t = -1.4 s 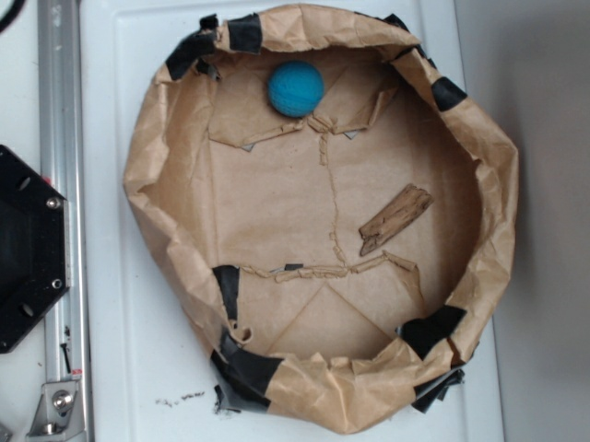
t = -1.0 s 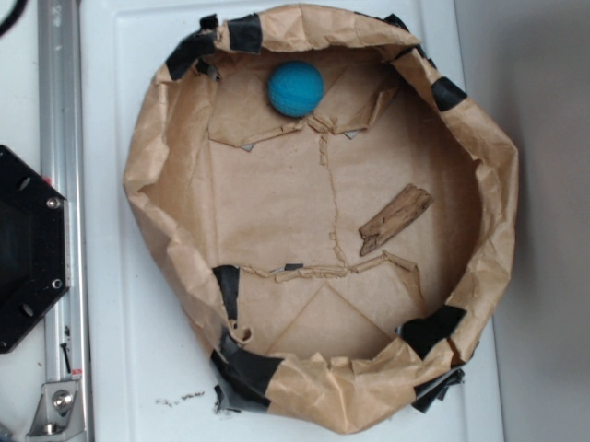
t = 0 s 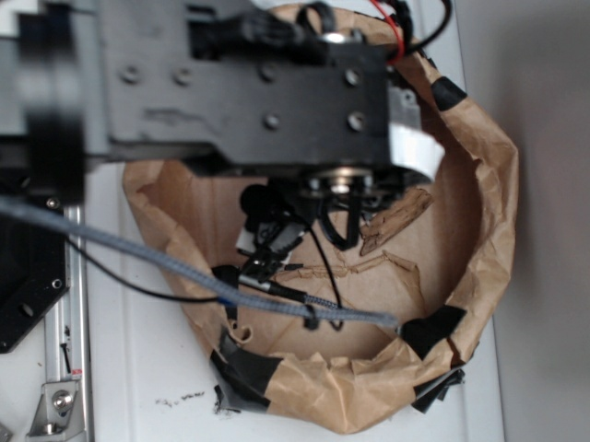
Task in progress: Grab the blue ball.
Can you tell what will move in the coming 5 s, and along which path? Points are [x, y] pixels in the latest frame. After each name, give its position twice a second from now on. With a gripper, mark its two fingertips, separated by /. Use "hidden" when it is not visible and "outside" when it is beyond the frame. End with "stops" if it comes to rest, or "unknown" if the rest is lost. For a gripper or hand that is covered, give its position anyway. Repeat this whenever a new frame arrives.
blue ball: hidden hidden [296, 88] [279, 81] [248, 89] [240, 97] [239, 104] hidden hidden hidden hidden
robot's right gripper: [294, 110]/[270, 203] [334, 133]/[285, 199] [346, 84]/[286, 139] [362, 55]/[298, 107] [362, 41]/[298, 97] [343, 42]/[281, 99] [315, 52]/[266, 98] [286, 59]/[267, 89] [298, 83]/[295, 111] [299, 102]/[298, 151] [323, 62]/[275, 138]

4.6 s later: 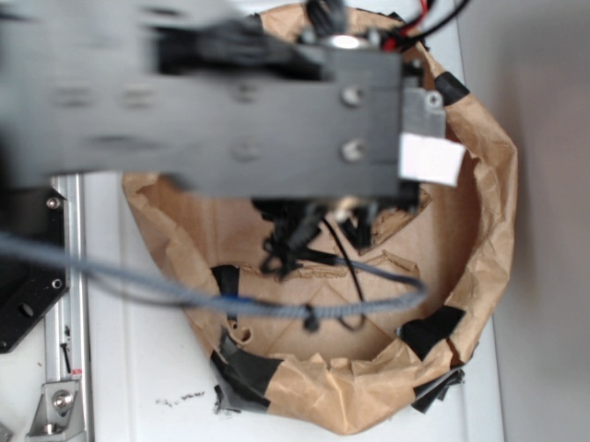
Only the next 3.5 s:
robot's right gripper: [304, 92]/[294, 151] [324, 57]/[270, 132] [302, 42]/[247, 110] [299, 36]/[243, 100] [310, 29]/[257, 88] [321, 29]/[268, 86] [315, 37]/[274, 81] [300, 45]/[269, 83]

